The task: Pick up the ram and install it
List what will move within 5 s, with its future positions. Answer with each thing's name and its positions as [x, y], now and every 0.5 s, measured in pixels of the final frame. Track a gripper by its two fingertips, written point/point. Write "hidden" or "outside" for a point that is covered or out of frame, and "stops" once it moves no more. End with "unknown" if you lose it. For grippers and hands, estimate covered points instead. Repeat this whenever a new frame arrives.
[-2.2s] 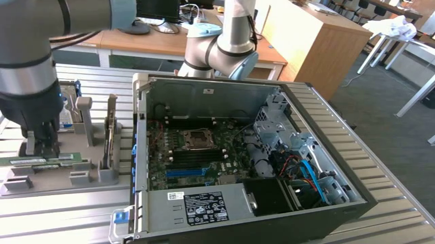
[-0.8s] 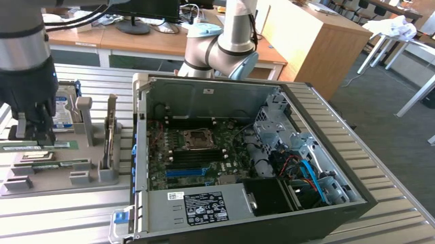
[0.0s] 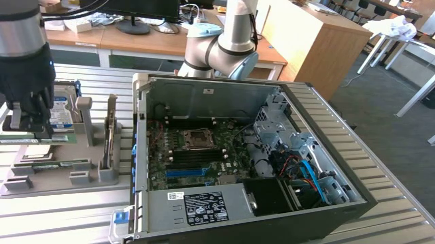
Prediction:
green RAM stick: [31, 139] [29, 135] [28, 132] [26, 128] [25, 124] [23, 118] [21, 113] [18, 108] [16, 102] [13, 96] [15, 95]
gripper: [45, 134]/[45, 135] [43, 130]/[43, 131] [42, 126]/[42, 127] [41, 123]/[41, 124] [39, 119]/[39, 119] [37, 113]/[37, 114] [35, 106]/[34, 107] [33, 100]/[32, 101] [30, 95]/[30, 95] [28, 89]/[28, 90] [28, 87]/[27, 88]

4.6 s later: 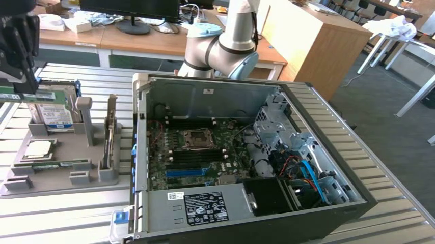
green RAM stick: [13, 95] [16, 94] [19, 94] [22, 93] [25, 93] [32, 93] [40, 93] [50, 94] [60, 94] [71, 94] [84, 95]
gripper: [28, 88]/[27, 89] [28, 87]/[27, 88] [28, 87]/[28, 88] [35, 88]/[34, 88] [44, 88]/[44, 89] [52, 88]/[51, 89] [61, 89]/[61, 89] [70, 89]/[70, 90] [80, 90]/[79, 90] [89, 90]/[89, 91] [103, 91]/[103, 91]

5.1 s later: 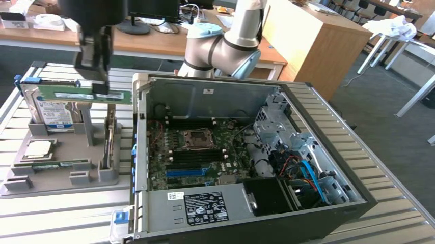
green RAM stick: [86, 95] [97, 95] [107, 96] [116, 96] [125, 96] [133, 96] [142, 97] [151, 97] [159, 97] [167, 98] [174, 98]
gripper: [106, 91]/[106, 91] [117, 91]/[116, 92] [125, 92]/[125, 92] [133, 92]/[133, 93] [141, 92]/[141, 93] [150, 93]/[150, 93] [158, 93]/[158, 94] [166, 94]/[166, 94] [174, 94]/[174, 94] [181, 94]/[181, 95] [188, 95]/[189, 95]

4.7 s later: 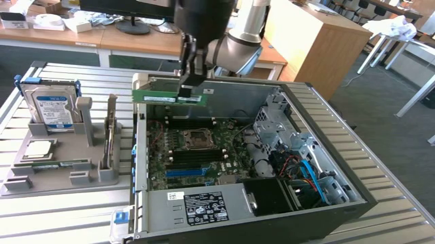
green RAM stick: [171, 98] [177, 98] [183, 98] [189, 99] [195, 99] [201, 100] [203, 99] [206, 98] [208, 98] stops
gripper: [184, 94]/[184, 95] [191, 95]/[191, 95] [198, 95]/[198, 95] [204, 95]/[204, 96] [210, 96]/[210, 96] [217, 96]/[217, 96] [222, 96]/[223, 97] stops

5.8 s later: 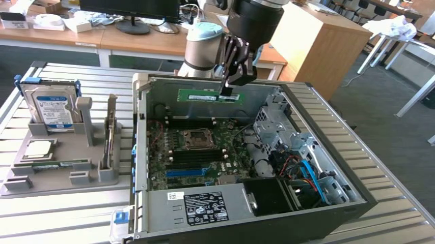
green RAM stick: [212, 96] [214, 97] [214, 97] [213, 99] [212, 103] [211, 106] [210, 109] [210, 112] [209, 114] [209, 118] [208, 121]
gripper: [224, 93]/[224, 94] [226, 93]/[226, 94] [226, 93]/[226, 94] [225, 97]/[225, 97] [224, 100]/[224, 100] [223, 103]/[223, 104] [222, 106]/[222, 107] [222, 109]/[222, 109] [221, 112]/[221, 112] [220, 115]/[220, 115] [219, 118]/[219, 118]

